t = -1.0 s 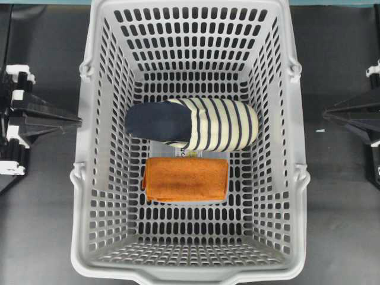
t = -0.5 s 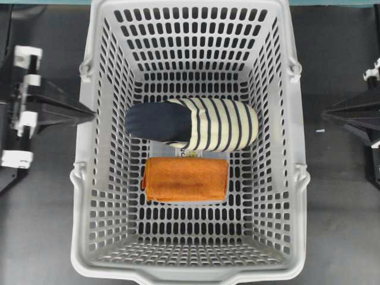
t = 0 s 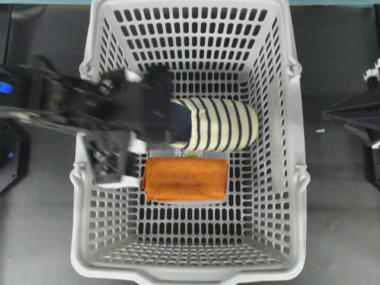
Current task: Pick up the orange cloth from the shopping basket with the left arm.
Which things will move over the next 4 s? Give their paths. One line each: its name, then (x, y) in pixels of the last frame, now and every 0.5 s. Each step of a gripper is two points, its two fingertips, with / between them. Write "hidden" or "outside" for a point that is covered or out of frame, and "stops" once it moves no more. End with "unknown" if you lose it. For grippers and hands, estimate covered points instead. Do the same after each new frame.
orange cloth: (186, 179) (186, 179) (186, 180) (185, 180) (187, 173) (185, 159) (182, 153) stops
left gripper: (141, 123)/(140, 148) (170, 134)/(168, 173) (175, 148)/(173, 177) (179, 162)/(177, 180) (182, 164)/(181, 174) (179, 149)/(178, 158) (175, 141)/(175, 150) stops

